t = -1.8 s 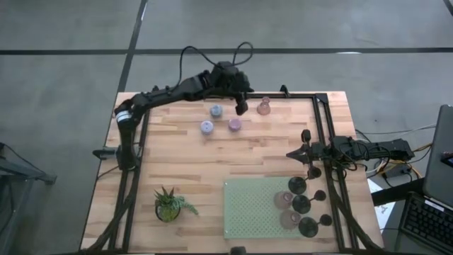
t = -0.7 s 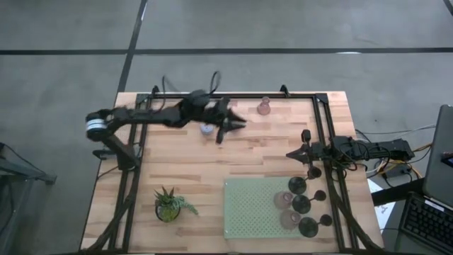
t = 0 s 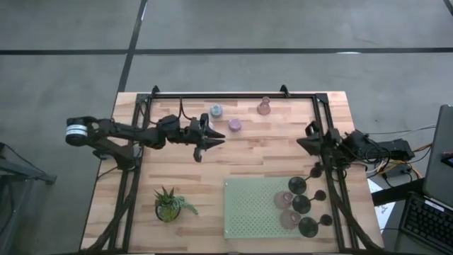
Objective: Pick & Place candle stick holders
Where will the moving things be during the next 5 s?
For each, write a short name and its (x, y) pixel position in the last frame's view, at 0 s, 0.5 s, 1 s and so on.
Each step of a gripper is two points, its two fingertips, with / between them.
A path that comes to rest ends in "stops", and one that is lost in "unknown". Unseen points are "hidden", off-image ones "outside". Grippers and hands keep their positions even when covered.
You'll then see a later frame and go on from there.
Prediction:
robot's left gripper: (225, 135)/(224, 139) (229, 125)/(228, 130) stops
robot's right gripper: (297, 141)/(297, 141) (288, 128)/(289, 126) (276, 118)/(283, 111) (262, 115)/(269, 107) (259, 111)/(265, 104) (258, 109)/(264, 103) (260, 108)/(263, 105) (262, 109)/(262, 109) (261, 113)/(261, 113) (258, 118)/(258, 118) (260, 123)/(260, 123)

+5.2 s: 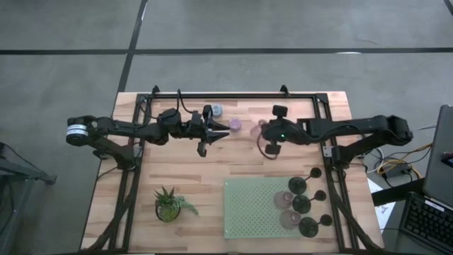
pink glass candlestick holder: (258, 130) (259, 142) (260, 161) (259, 179) (256, 189) (256, 186) (257, 179) (258, 173) (258, 160) (255, 147) (247, 154)
robot's right gripper: (261, 126)/(261, 126) (264, 138)/(264, 138) (266, 156)/(266, 156) (268, 177)/(268, 177) (262, 187)/(262, 187) (262, 184)/(262, 184) (262, 178)/(262, 178) (265, 172)/(265, 171) (265, 159)/(265, 159) (262, 147)/(262, 147) (255, 148)/(255, 148)

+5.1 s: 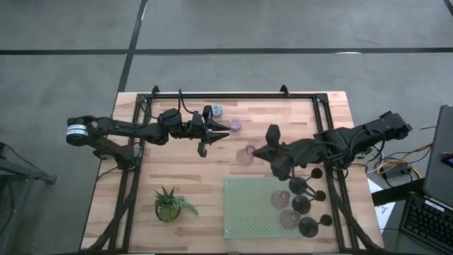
robot's left gripper: (230, 128)/(229, 132) (230, 128)/(229, 132) (230, 130)/(229, 134) (224, 149)/(221, 153) (234, 151)/(231, 158) (243, 147)/(237, 164) (249, 150)/(245, 166) (248, 154)/(246, 161) (249, 152)/(247, 158) (249, 152)/(247, 158) (254, 154)/(254, 161)
robot's right gripper: (254, 152)/(254, 152) (253, 151)/(253, 151) (252, 155)/(252, 155) (255, 164)/(255, 164) (252, 161)/(252, 160) (249, 160)/(249, 160) (247, 159)/(247, 159) (247, 158)/(247, 158) (247, 151)/(246, 149) (258, 143)/(257, 132) (277, 128)/(277, 116)

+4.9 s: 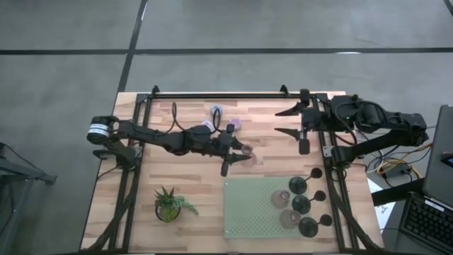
pink glass candlestick holder: (248, 157) (259, 166) (269, 175) (273, 180) (273, 182) (273, 183) stops
robot's left gripper: (252, 150)/(251, 156) (267, 162)/(266, 168) (274, 171)/(273, 177) (279, 173)/(278, 180) (280, 180)/(278, 187) (280, 179)/(278, 186) (284, 178)/(282, 185) (284, 178)/(282, 185) (283, 180)/(281, 188) (283, 178)/(280, 192) (283, 177)/(279, 192)
robot's right gripper: (274, 128)/(275, 116) (287, 128)/(287, 120) (291, 126)/(291, 126) (299, 124)/(299, 124) (298, 125)/(298, 125) stops

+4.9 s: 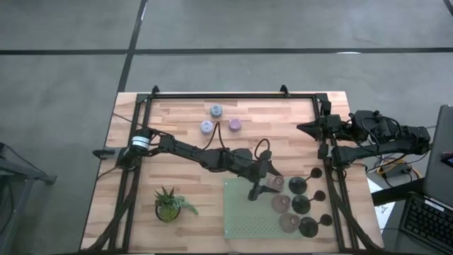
robot's left gripper: (283, 177)/(279, 192) (282, 175)/(278, 189) (271, 175)/(267, 189) (269, 180)/(266, 189) (269, 183)/(269, 183) (271, 184)/(271, 184) (269, 183)/(269, 184) (250, 166)/(250, 166) (231, 159)/(231, 159) stops
robot's right gripper: (296, 127)/(296, 127) (296, 127)/(296, 127) (296, 127)/(296, 127) (296, 128)/(296, 128) (296, 128)/(296, 128) (296, 128)/(296, 128) (296, 129)/(296, 129) (295, 132)/(295, 132) (298, 137)/(298, 137) (291, 144)/(291, 144) (287, 149)/(287, 149)

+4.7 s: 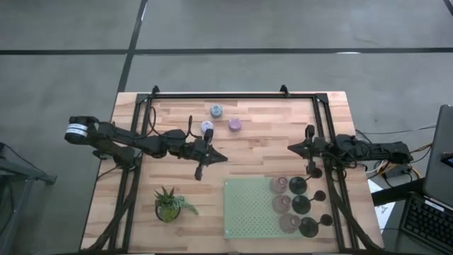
pale lavender candle holder: (207, 127) (207, 127) (207, 127) (207, 127) (207, 127) (207, 127) (207, 127) (207, 127) (208, 127) (216, 135) (224, 143)
robot's left gripper: (228, 158)/(228, 158) (228, 157)/(228, 157) (229, 155)/(228, 156) (226, 145)/(228, 155) (218, 133)/(223, 149) (204, 118)/(212, 130) (203, 118)/(211, 129) (205, 120)/(212, 132) (206, 122)/(212, 131) (207, 123)/(213, 132) (216, 125)/(220, 135)

